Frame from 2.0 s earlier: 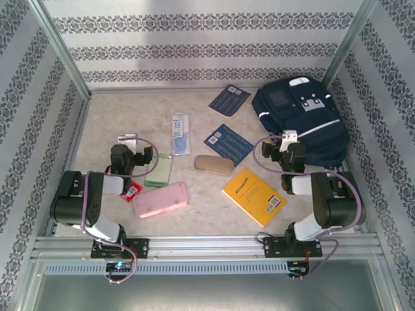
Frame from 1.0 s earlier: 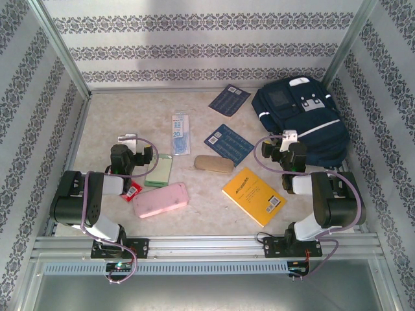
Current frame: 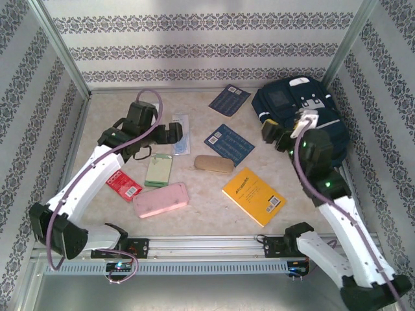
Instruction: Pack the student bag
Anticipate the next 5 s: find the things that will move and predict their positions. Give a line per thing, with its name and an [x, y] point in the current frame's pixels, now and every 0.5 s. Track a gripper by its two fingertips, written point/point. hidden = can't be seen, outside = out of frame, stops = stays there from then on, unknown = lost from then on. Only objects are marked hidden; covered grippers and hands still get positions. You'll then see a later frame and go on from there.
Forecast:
navy backpack: [302, 121] [302, 121] [302, 121] [301, 121] [301, 121] [298, 122] [288, 134] [273, 151] [265, 162] stops
robot's left gripper: [154, 131]/[178, 130] [163, 147]/[182, 141] [164, 147]/[183, 142] [164, 147]/[183, 143] [164, 147]/[182, 142] [161, 146]/[180, 141] [172, 151]/[188, 151] [184, 150]/[196, 155] [186, 151]/[199, 157] stops
robot's right gripper: [267, 121]/[291, 124] [302, 127]/[314, 144] [312, 116]/[322, 133] [311, 126]/[321, 136] [312, 135]/[312, 136] [310, 124]/[310, 124] [286, 115]/[286, 115] [269, 161]/[269, 161] [242, 147]/[260, 149] [240, 164]/[253, 160] [244, 170]/[250, 168]

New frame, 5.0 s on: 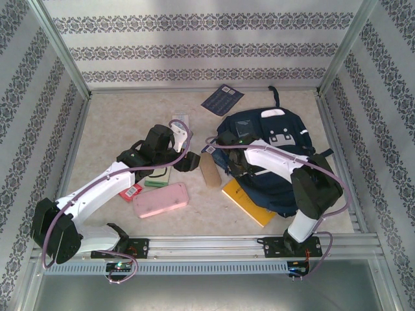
robot's left gripper: [186, 151]/[199, 159] [189, 151]/[202, 159] [209, 162]/[214, 171] [219, 168]/[223, 177] [219, 170]/[224, 178] [222, 168]/[226, 176] [222, 164]/[227, 173] [223, 166]/[224, 168] [224, 172]/[225, 173] [225, 183]/[225, 183] [227, 189]/[228, 189]
robot's right gripper: [244, 170]/[250, 168] [249, 165]/[249, 165] [248, 162]/[249, 162] [248, 161]/[249, 161] [249, 160]/[250, 160] [248, 160]/[249, 160] [248, 159]/[248, 160] [247, 160]/[248, 160] [245, 163]/[245, 163] [242, 165]/[243, 165] [236, 162]/[237, 162]

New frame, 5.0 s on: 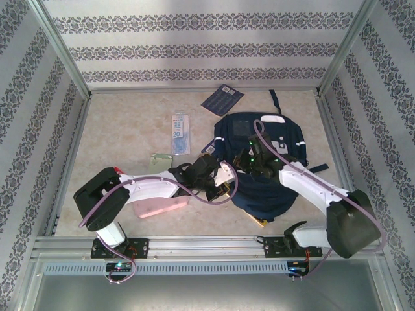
navy backpack: [260, 165] [257, 160] [250, 156] [243, 152] [238, 151] [233, 154] [230, 156] [228, 157] [227, 158] [225, 158] [217, 154]
dark navy book: [222, 100] [222, 100] [220, 100] [215, 98] stops
blue book: [226, 152] [224, 149] [219, 145] [213, 146] [211, 146] hidden hidden hidden hidden hidden hidden
tan glasses case: [210, 170] [209, 170] hidden [200, 167] [200, 167] hidden hidden hidden hidden hidden hidden
yellow book: [254, 197] [247, 194] [239, 190] [239, 188] stops
robot's left gripper: [227, 189]/[228, 189] [226, 190]/[226, 191] [224, 190]/[224, 191] [230, 188]/[230, 188] [230, 195]/[230, 195] [211, 179]/[211, 179] [193, 184]/[193, 185] [191, 183]/[191, 183] [190, 182]/[191, 183] stops
robot's right gripper: [236, 162]/[237, 162] [229, 153]/[229, 153] [220, 148]/[220, 149] [215, 147]/[215, 147] [214, 131]/[223, 141] [235, 115]/[247, 122] [215, 151]/[225, 147] [208, 164]/[211, 162] [203, 171]/[207, 168] [205, 168]/[205, 168] [198, 160]/[198, 160]

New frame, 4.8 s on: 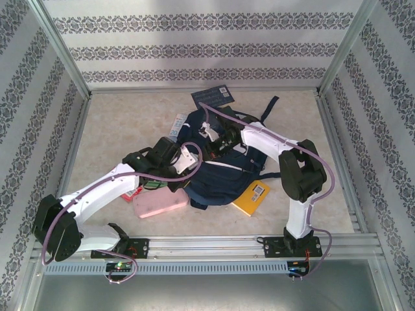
navy backpack: [220, 155] [214, 152] [213, 148] [214, 145] [224, 143] [234, 142] [238, 148] [242, 154] [244, 157] [242, 156] [237, 147]
robot's left gripper: [188, 181]/[188, 181] [187, 186]/[187, 186] [197, 189]/[198, 190] [207, 187]/[208, 187] [208, 181]/[208, 182] [200, 165]/[201, 165] [194, 168]/[195, 168] [194, 167]/[194, 167] [194, 167]/[195, 167] [194, 167]/[194, 167] [193, 171]/[193, 171]
robot's right gripper: [200, 160]/[200, 160] [196, 154]/[197, 154] [196, 148]/[197, 148] [196, 142]/[196, 142] [200, 136]/[200, 137] [226, 124]/[227, 124] [221, 118]/[228, 124] [218, 143]/[224, 145] [214, 154]/[217, 155] [213, 154]/[214, 154] [215, 138]/[215, 138]

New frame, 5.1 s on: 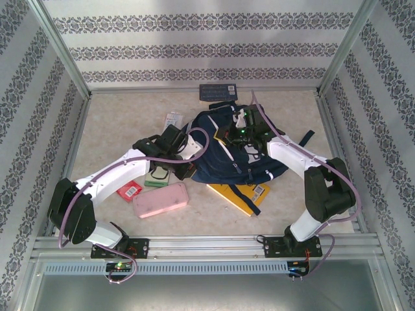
navy backpack: [236, 145] [232, 141] [233, 139] [234, 137] [235, 136] [233, 145] [228, 147] [226, 147] [224, 144] [226, 141] [229, 140]
robot's left gripper: [193, 172]/[193, 172] [204, 176]/[204, 176] [213, 180]/[214, 181] [223, 179]/[224, 180] [227, 179]/[228, 179] [216, 178]/[216, 178] [201, 176]/[201, 177] [197, 178]/[197, 179] [198, 177]/[199, 178] [206, 179]/[207, 180] [214, 181]/[216, 183]
robot's right gripper: [215, 136]/[215, 136] [216, 131]/[217, 131] [215, 129]/[216, 130] [216, 130]/[217, 130] [216, 130]/[217, 130] [210, 128]/[216, 135] [204, 140]/[211, 145] [199, 151]/[199, 151] [203, 138]/[203, 138] [206, 134]/[206, 135] [209, 137]/[209, 137]

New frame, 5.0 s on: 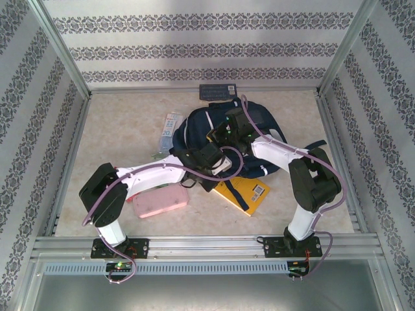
navy backpack: [229, 140] [231, 140] [235, 141] [240, 143] [241, 143] [241, 144] [241, 144] [241, 144] [241, 144] [242, 143] [243, 140]
robot's left gripper: [214, 181]/[215, 183] [218, 182]/[220, 185] [228, 191]/[232, 198] [226, 182]/[232, 191] [201, 161]/[209, 166] [196, 159]/[204, 163] [193, 156]/[201, 160] [192, 157]/[201, 160] [191, 165]/[199, 163] [193, 163]/[201, 161] [195, 158]/[196, 158]
robot's right gripper: [209, 137]/[209, 137] [209, 135]/[212, 139] [235, 119]/[245, 131] [243, 148]/[253, 154] [228, 199]/[238, 194] [229, 194]/[238, 189] [222, 192]/[231, 188] [223, 188]/[224, 188] [224, 187]/[224, 186] [223, 187]/[224, 187] [226, 184]/[226, 184]

